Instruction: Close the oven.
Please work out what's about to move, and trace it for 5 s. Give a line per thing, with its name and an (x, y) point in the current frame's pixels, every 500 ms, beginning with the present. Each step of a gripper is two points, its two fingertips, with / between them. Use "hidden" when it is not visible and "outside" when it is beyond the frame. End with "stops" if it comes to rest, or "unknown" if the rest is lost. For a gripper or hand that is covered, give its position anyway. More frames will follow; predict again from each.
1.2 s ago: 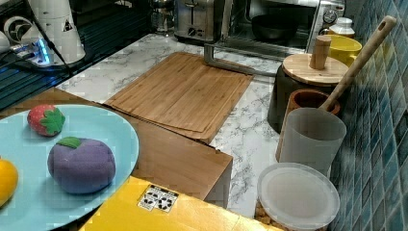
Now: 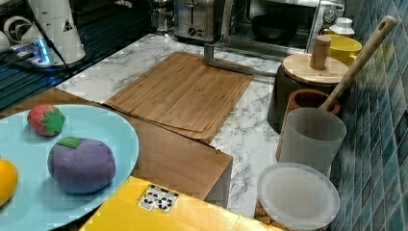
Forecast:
toaster oven glass door: (256, 52) (256, 52) (256, 52) (256, 52) (256, 52) (256, 52) (256, 51) (256, 51) (258, 46) (260, 40) (264, 31)
robot gripper: outside outside (210, 53)/(229, 61) (211, 54)/(230, 61) (212, 55)/(230, 62) (214, 56)/(231, 62) (215, 56)/(232, 62) (215, 56)/(233, 62) (222, 44)/(239, 50) (230, 30)/(248, 36) (235, 21)/(252, 27)

